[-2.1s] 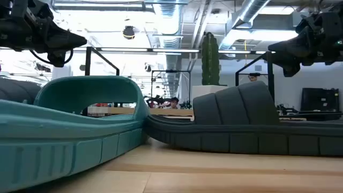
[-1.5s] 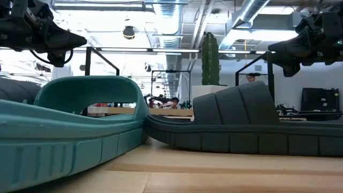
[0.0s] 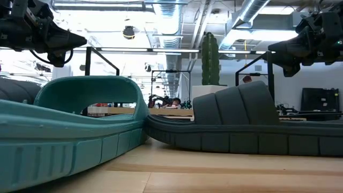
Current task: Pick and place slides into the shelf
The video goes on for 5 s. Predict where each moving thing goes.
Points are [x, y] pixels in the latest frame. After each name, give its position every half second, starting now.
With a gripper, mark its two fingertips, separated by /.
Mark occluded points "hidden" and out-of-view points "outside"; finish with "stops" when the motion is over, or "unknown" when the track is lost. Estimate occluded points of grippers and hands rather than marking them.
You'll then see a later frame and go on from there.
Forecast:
robot's left gripper: [87, 43]/[87, 43] [87, 42]/[87, 42] [87, 43]/[87, 43] [87, 34]/[87, 34] outside outside outside outside outside outside outside

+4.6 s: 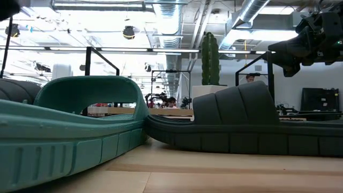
robot's left gripper: outside outside outside outside outside outside outside outside outside outside [7, 78]/outside

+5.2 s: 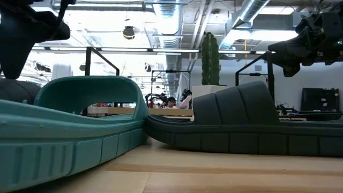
black slide sandal: [12, 110] [12, 110] [12, 111] [11, 111] [8, 92] [6, 72] [13, 42] [58, 44] [110, 42] [144, 49] [152, 62]
robot's left gripper: [15, 79]/outside [12, 80]/outside [9, 99]/outside outside outside outside outside [65, 9]/[65, 9] [113, 25]/[113, 25] [145, 31]/[145, 31] [149, 44]/[149, 44]

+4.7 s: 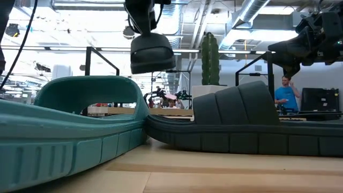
black slide sandal: [152, 54] [152, 68] [151, 82] [154, 88] [159, 87] [157, 86] [152, 93] [154, 94] [153, 96] stops
robot's left gripper: [148, 38]/[148, 38] [150, 45]/[150, 45] [146, 71]/[146, 71] [152, 74]/[152, 74] [156, 73]/[156, 73] [154, 72]/[154, 72] [150, 80]/[150, 80] [153, 80]/[153, 80] [153, 84]/[152, 82] [148, 79]/[145, 75] [152, 27]/[151, 14]

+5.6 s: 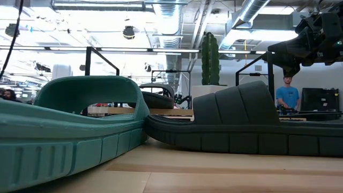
robot's left gripper: outside outside outside outside outside [99, 5]/outside [83, 22]/[74, 4] [83, 20]/[75, 0] [85, 23]/[78, 4] [85, 24]/[78, 5] [83, 25]/[74, 6]
robot's right gripper: [267, 50]/[262, 58] [267, 50]/[262, 58] [267, 50]/[262, 58] [267, 50]/[262, 58] [267, 50]/[262, 58] [267, 50]/[262, 58] [267, 50]/[262, 58] [275, 16]/[267, 33] [284, 7]/[275, 25] [314, 20]/[306, 37] [284, 45]/[269, 80]

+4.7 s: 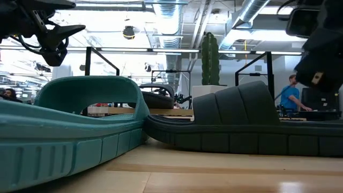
black slide sandal: [252, 124] [252, 124] [252, 124] [257, 124] [290, 85] [272, 24] [223, 0] [191, 2] [186, 5] [189, 1] [193, 0]
robot's left gripper: [85, 26]/[78, 7] [82, 28]/[74, 8] [82, 29]/[74, 9] [81, 28]/[73, 8] [80, 30]/[72, 10] [80, 31]/[72, 10] [80, 31]/[72, 11] [83, 23]/[76, 3] outside outside outside
robot's right gripper: [306, 49]/[298, 69] [272, 46]/[261, 82] [244, 36]/[261, 86] [212, 80]/[235, 118] [268, 58]/[269, 59] outside outside outside outside outside outside

